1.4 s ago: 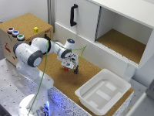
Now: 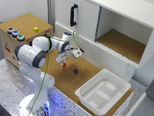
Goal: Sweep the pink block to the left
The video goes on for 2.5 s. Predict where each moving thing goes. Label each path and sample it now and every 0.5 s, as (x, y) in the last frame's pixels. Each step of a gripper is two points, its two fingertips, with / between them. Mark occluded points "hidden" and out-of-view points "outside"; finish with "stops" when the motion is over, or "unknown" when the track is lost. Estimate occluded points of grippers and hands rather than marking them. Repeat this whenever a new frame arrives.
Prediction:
gripper: (65, 61)/(63, 62) (65, 62)/(63, 63) (66, 61)/(64, 63) (67, 59)/(62, 62) (70, 56)/(62, 58) (77, 62)/(68, 61)

